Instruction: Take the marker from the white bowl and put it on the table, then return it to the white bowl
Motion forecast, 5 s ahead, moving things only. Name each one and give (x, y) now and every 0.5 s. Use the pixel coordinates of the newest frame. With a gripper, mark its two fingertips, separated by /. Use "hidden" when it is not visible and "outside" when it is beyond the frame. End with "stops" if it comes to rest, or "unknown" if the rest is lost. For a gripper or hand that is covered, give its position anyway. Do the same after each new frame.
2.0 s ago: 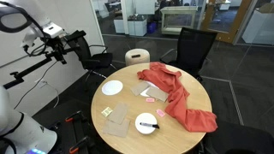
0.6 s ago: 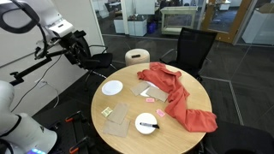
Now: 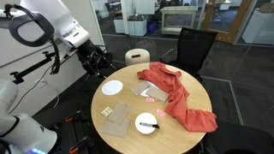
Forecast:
black-capped marker: (149, 125) (149, 125) (149, 125) (149, 125) (149, 125) (149, 125) (149, 125) (149, 125) (149, 125) (149, 125) (151, 120)
gripper: (103, 76)/(107, 64) (116, 90)/(120, 77) (119, 96)/(123, 82) (121, 104)/(126, 90) (129, 117)/(135, 103) (137, 122)/(142, 108) (140, 123)/(145, 110) (145, 125)/(149, 115) (148, 128)/(152, 119) (150, 128)/(152, 123) (152, 125)/(153, 122)

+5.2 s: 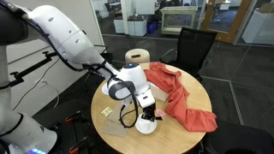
black-capped marker: (152, 118) (146, 100) (139, 90) (130, 91) (121, 92) (119, 94) (120, 96) stops
gripper: (153, 121)/(154, 118) (151, 102)/(151, 100) (138, 88)/(138, 87) (128, 88)/(127, 87) (123, 93)/(122, 92) (121, 95)/(120, 94) (121, 97)/(120, 94) (122, 98)/(119, 91) (123, 96)/(120, 89) (125, 97)/(121, 90) (125, 99)/(121, 93)

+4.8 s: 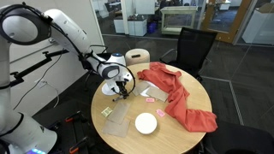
black-capped marker: (121, 98) (121, 98) (121, 99) (125, 96) (132, 92) (142, 93) (152, 96) (152, 103) (152, 109) (147, 113) (146, 115)
gripper: (125, 98)/(121, 92) (126, 100)/(121, 94) (125, 100)/(123, 97) (126, 99)/(125, 97) (134, 93)/(134, 92) (146, 90)/(146, 88) (156, 98)/(157, 96) (159, 107)/(160, 104) (157, 113)/(158, 110) (152, 117)/(154, 115) (150, 120)/(152, 118)

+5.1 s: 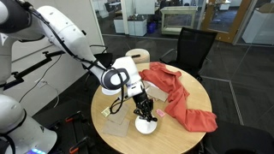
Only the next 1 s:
black-capped marker: (146, 116) (154, 127) (147, 128)
gripper: (150, 121)/(152, 119) (147, 124)/(153, 118) (145, 123)/(154, 113)

